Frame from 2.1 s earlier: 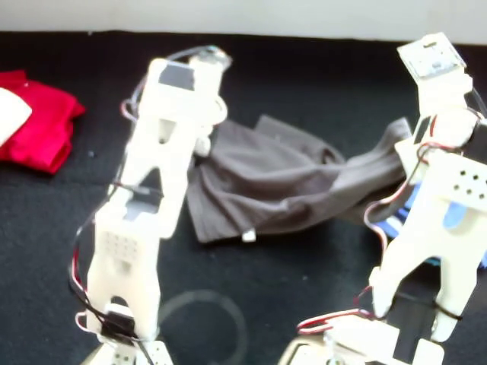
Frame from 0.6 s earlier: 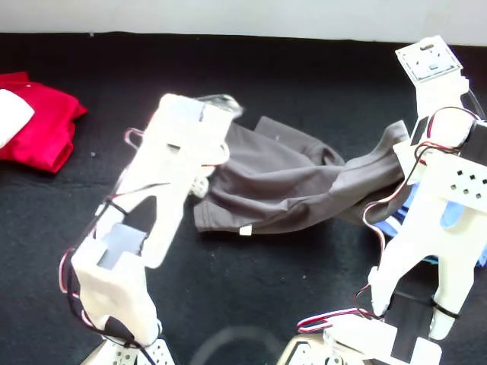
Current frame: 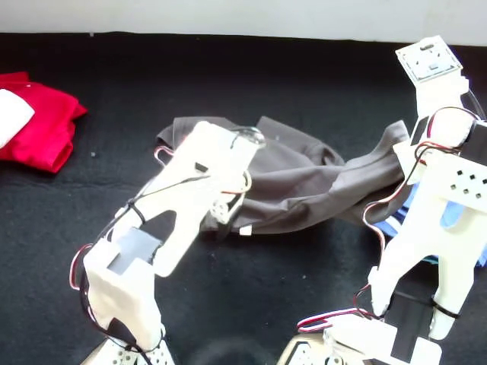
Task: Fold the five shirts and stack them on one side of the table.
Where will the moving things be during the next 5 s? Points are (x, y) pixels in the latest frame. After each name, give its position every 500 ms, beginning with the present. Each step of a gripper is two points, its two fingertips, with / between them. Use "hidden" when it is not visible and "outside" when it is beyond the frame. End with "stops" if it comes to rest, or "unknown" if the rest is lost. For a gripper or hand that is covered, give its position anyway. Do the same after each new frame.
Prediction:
gray printed T-shirt: (282, 175) (282, 175) (282, 175) (286, 164) (306, 143) (257, 109) (259, 135) (258, 184) (248, 192) (242, 174) (239, 169)
left gripper: (220, 240)/(210, 200) (213, 231)/(205, 207) (207, 217)/(205, 211) (192, 167)/(189, 161) (149, 132)/(148, 124) (55, 65)/(52, 58) (6, 75)/(3, 69) (27, 139)/(23, 133) (114, 125)/(111, 118) (132, 92)/(130, 86) (131, 95)/(128, 88)
right gripper: (404, 154)/(409, 149) (404, 154)/(409, 149) (404, 154)/(409, 149) (404, 154)/(409, 149) (430, 116)/(436, 109) (466, 79)/(472, 73) outside outside (367, 76)/(373, 70) (341, 50)/(347, 44) (335, 63)/(341, 58)

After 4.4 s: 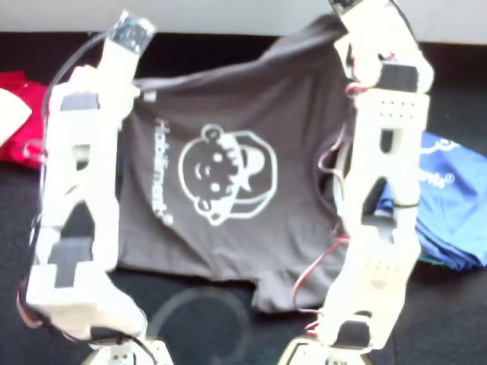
gray printed T-shirt: (242, 175) (240, 170) (238, 165) (237, 173) (236, 185) (235, 187) stops
left gripper: (132, 91)/(130, 85) (131, 94)/(129, 88) (130, 97)/(127, 91) (131, 134)/(128, 128) (132, 180)/(130, 174) (131, 192)/(129, 186) (132, 199)/(119, 191) (127, 197)/(114, 192) (122, 199)/(114, 193) (117, 179)/(108, 175) (144, 168)/(134, 164)
right gripper: (342, 47)/(348, 42) (337, 60)/(342, 55) (331, 73)/(336, 68) (335, 110)/(340, 105) (341, 153)/(345, 148) (337, 182)/(342, 177) (336, 201)/(347, 196) (341, 189)/(355, 184) (359, 169)/(373, 165) (350, 163)/(364, 161) (368, 146)/(382, 145)

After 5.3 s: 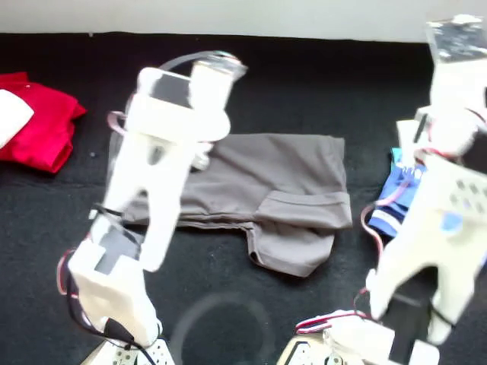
gray printed T-shirt: (234, 189) (234, 189) (234, 189) (233, 188) (229, 184) (227, 181) stops
left gripper: (194, 173)/(183, 168) (285, 275)/(275, 255) (287, 270)/(281, 258) (294, 260)/(290, 254) (299, 229)/(295, 224) (296, 204)/(291, 199) (294, 179)/(279, 171) (307, 224)/(294, 211) (265, 213)/(253, 203) (228, 181)/(211, 175) (166, 172)/(138, 167)

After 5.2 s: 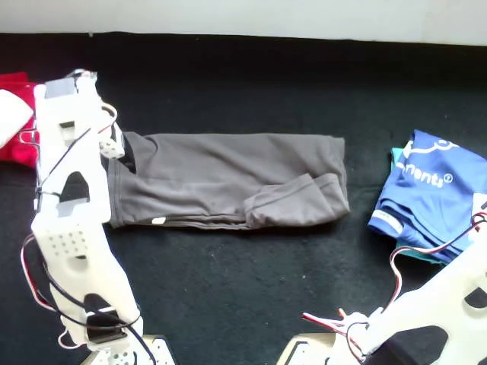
gray printed T-shirt: (225, 179) (228, 180) (227, 179) (247, 179) (267, 179) (274, 180) (276, 184) stops
left gripper: (135, 173)/(100, 169) (132, 179)/(124, 177) (143, 164)/(136, 162) (211, 164)/(203, 161) (276, 186)/(269, 183) (299, 183)/(292, 179) (302, 177)/(287, 168) (260, 171)/(250, 165) (308, 225)/(301, 219) (295, 209)/(289, 204) (310, 233)/(304, 227)

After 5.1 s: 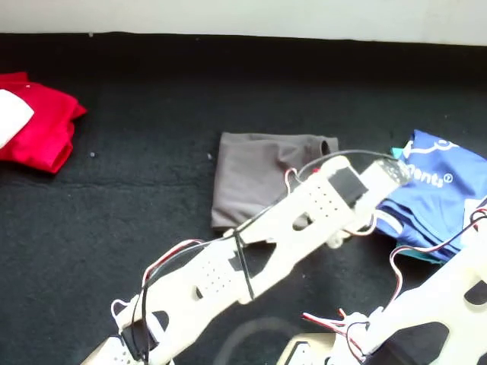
left gripper: (315, 240)/(309, 235) (232, 138)/(223, 134) (67, 109)/(59, 110) (10, 126)/(2, 130) stops
right gripper: (472, 214)/(482, 224) (390, 196)/(404, 198) (320, 163)/(337, 158) (304, 155)/(329, 148) (301, 150)/(320, 142) (309, 144)/(317, 141) (310, 145)/(317, 141) (321, 137)/(329, 132) (317, 139)/(343, 137) (306, 174)/(343, 165) (304, 186)/(334, 173)

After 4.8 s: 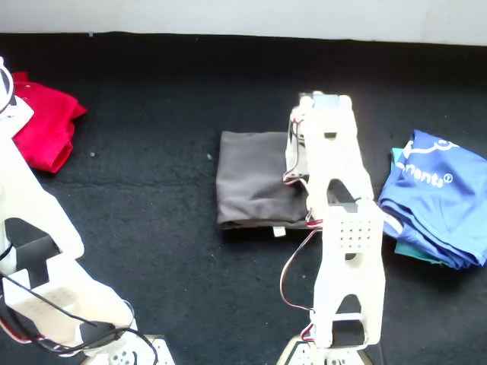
gray printed T-shirt: (282, 179) (280, 184) (295, 165) (301, 148) (301, 148) (301, 147) (300, 145) (300, 144) (362, 125) (417, 159) (440, 174)
right gripper: (303, 186)/(339, 174) (305, 187)/(326, 170) (323, 168)/(333, 148) (323, 151)/(341, 133) (322, 128)/(358, 128) (319, 136)/(348, 137) (316, 145)/(338, 147) (314, 154)/(327, 156) (361, 122)/(373, 124) (421, 151)/(432, 156) (462, 168)/(473, 176)

